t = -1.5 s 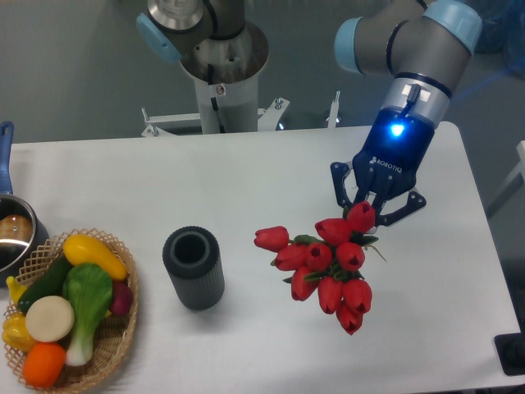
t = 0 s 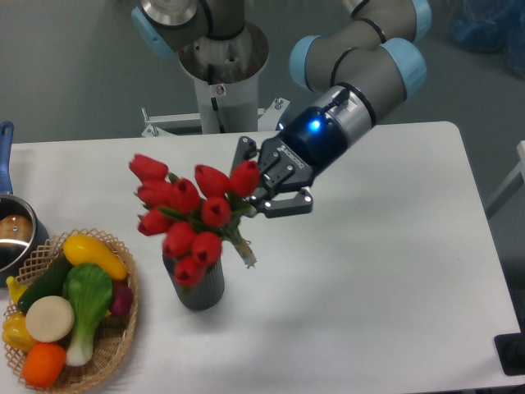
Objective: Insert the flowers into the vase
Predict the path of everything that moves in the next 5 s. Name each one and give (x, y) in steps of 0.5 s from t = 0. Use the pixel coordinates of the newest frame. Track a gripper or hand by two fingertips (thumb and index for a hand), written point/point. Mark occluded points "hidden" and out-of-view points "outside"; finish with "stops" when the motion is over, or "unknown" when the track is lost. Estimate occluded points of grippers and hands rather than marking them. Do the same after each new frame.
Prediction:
red tulip bouquet: (194, 215) (149, 172) (134, 170) (137, 186) (136, 197) (143, 216) (152, 229) (161, 234) (162, 236) (166, 240) (171, 227)
human hand: outside outside outside outside outside (178, 392)/(189, 370) (180, 384)/(193, 364) (183, 371)/(197, 353) (181, 368)/(193, 356) (176, 385)/(184, 372) (175, 383)/(184, 360)
gripper: (228, 227)/(220, 219) (180, 179)/(173, 170) (158, 181)/(153, 173) (165, 199)/(160, 191) (155, 206)/(149, 197) (162, 226)/(156, 217) (172, 240)/(167, 232) (183, 241)/(176, 232) (182, 239)/(175, 230) (192, 245)/(176, 224) (216, 250)/(185, 212)

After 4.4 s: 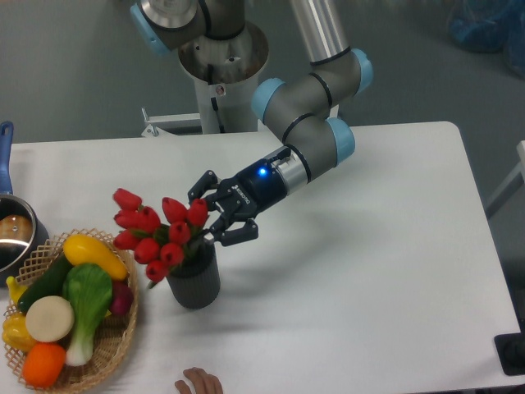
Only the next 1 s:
red tulip bouquet: (165, 242) (171, 227) (171, 227)
human hand: (176, 383)/(185, 372) (176, 392)/(179, 373) (167, 296)/(226, 257)
gripper: (190, 244)/(176, 226) (213, 250)/(182, 211) (269, 245)/(234, 214)

